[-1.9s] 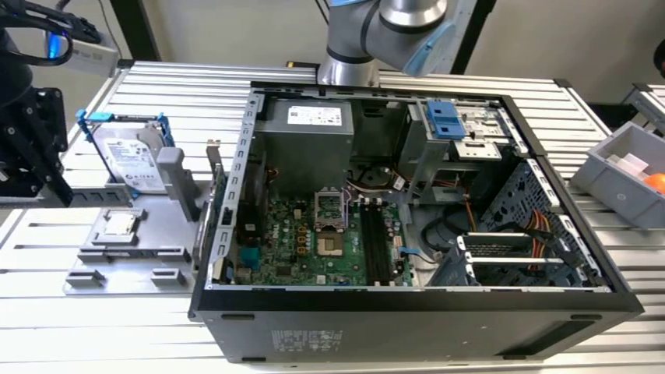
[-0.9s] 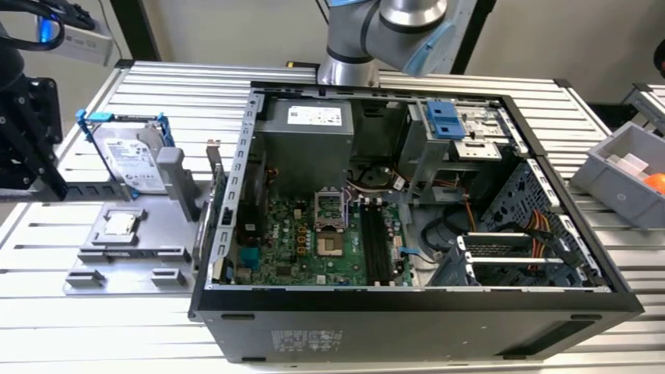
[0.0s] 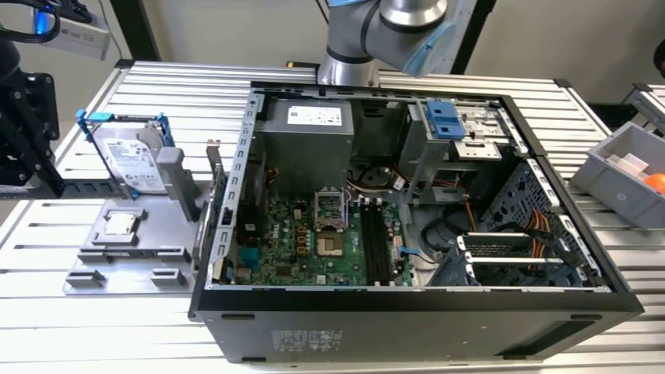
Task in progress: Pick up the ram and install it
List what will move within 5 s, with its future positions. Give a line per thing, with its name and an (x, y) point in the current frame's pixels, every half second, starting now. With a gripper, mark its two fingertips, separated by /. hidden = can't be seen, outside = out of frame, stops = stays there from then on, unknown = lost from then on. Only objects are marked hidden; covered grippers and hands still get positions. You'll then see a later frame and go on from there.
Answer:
RAM stick: (48, 190) (48, 189) (51, 189) (56, 189) (63, 189) (70, 189) (77, 188) (85, 186) (92, 181) (96, 178) (98, 176)
gripper: (51, 194)/(51, 194) (51, 193)/(51, 193) (55, 194)/(55, 194) (61, 194)/(61, 194) (67, 194)/(67, 194) (74, 194)/(74, 194) (82, 194)/(82, 194) (90, 190)/(90, 190) (97, 185)/(97, 185) (103, 181)/(103, 181) (104, 181)/(104, 181)

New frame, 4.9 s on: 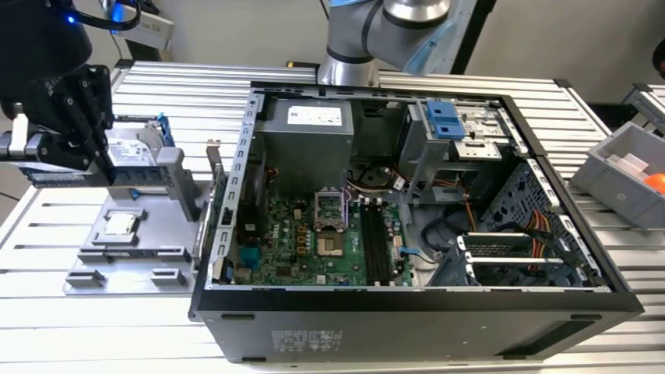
RAM stick: (98, 177) (98, 175) (99, 173) (101, 170) (103, 169) (105, 167) (108, 167) (110, 167) (113, 166) (120, 166) (127, 166)
gripper: (104, 181)/(104, 181) (104, 181)/(104, 181) (107, 175)/(107, 175) (107, 175)/(107, 175) (108, 174)/(108, 174) (111, 172)/(111, 172) (116, 171)/(116, 171) (117, 171)/(117, 171) (119, 171)/(119, 171) (126, 171)/(126, 171) (133, 171)/(133, 171)

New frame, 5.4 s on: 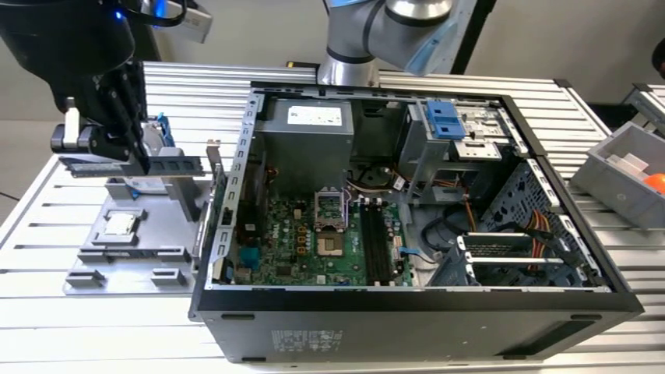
RAM stick: (132, 166) (139, 166) (145, 166) (151, 166) (157, 166) (163, 166) (170, 166) (176, 166) (183, 166) (190, 166) (196, 166)
gripper: (139, 171)/(139, 171) (145, 171)/(145, 171) (151, 171)/(151, 171) (157, 171)/(157, 171) (162, 171)/(162, 171) (169, 171)/(169, 171) (175, 171)/(175, 171) (182, 171)/(182, 171) (189, 171)/(189, 171) (196, 171)/(196, 171) (203, 170)/(203, 170)

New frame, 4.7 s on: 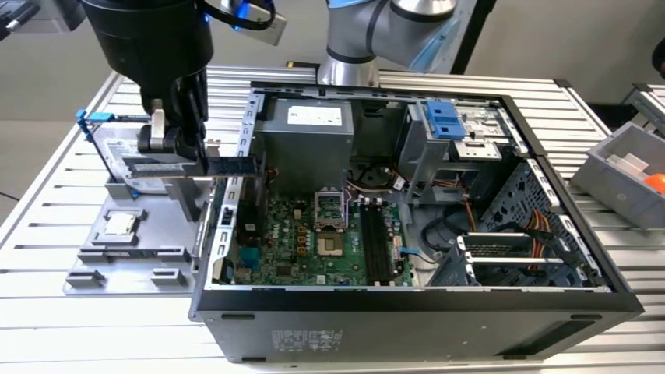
RAM stick: (192, 166) (198, 165) (204, 164) (210, 163) (216, 161) (221, 160) (228, 158) (233, 157) (238, 156) (245, 155) (252, 154)
gripper: (198, 171)/(198, 171) (205, 170)/(205, 170) (211, 168)/(211, 168) (217, 167)/(217, 167) (223, 165)/(223, 165) (229, 164)/(229, 164) (234, 162)/(234, 162) (239, 161)/(239, 161) (244, 160)/(244, 160) (250, 159)/(250, 159) (256, 158)/(256, 158)

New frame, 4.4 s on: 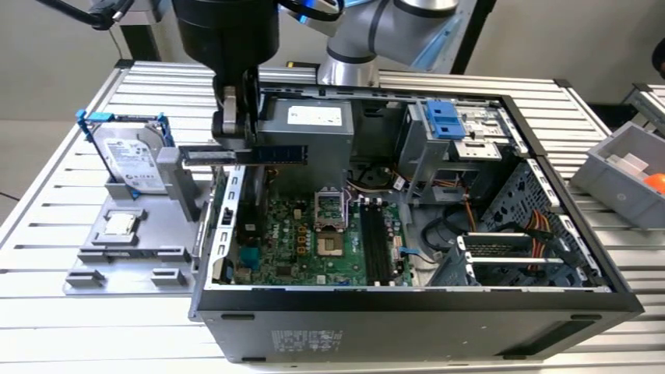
RAM stick: (243, 155) (250, 154) (257, 154) (265, 154) (269, 153) (276, 153) (283, 152) (290, 152) (296, 152) (301, 152) (307, 151)
gripper: (249, 159)/(249, 159) (255, 158)/(255, 158) (261, 158)/(261, 158) (268, 158)/(268, 158) (274, 157)/(274, 157) (280, 157)/(280, 157) (286, 157)/(286, 157) (293, 156)/(293, 156) (299, 156)/(299, 156) (304, 156)/(304, 156) (309, 156)/(309, 156)

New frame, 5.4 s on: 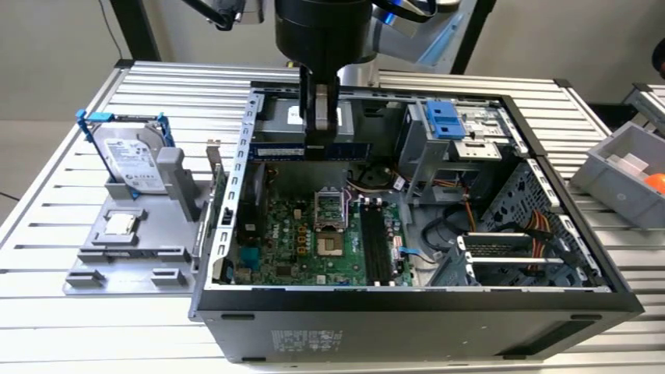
RAM stick: (311, 151) (316, 151) (321, 151) (327, 151) (332, 151) (337, 150) (340, 150) (344, 148) (348, 148) (354, 148) (359, 148)
gripper: (313, 156)/(313, 156) (318, 156)/(318, 156) (323, 156)/(323, 156) (329, 156)/(329, 156) (335, 155)/(335, 155) (340, 155)/(340, 155) (343, 155)/(343, 155) (345, 153)/(345, 153) (349, 152)/(349, 152) (355, 152)/(355, 152) (360, 152)/(360, 152)

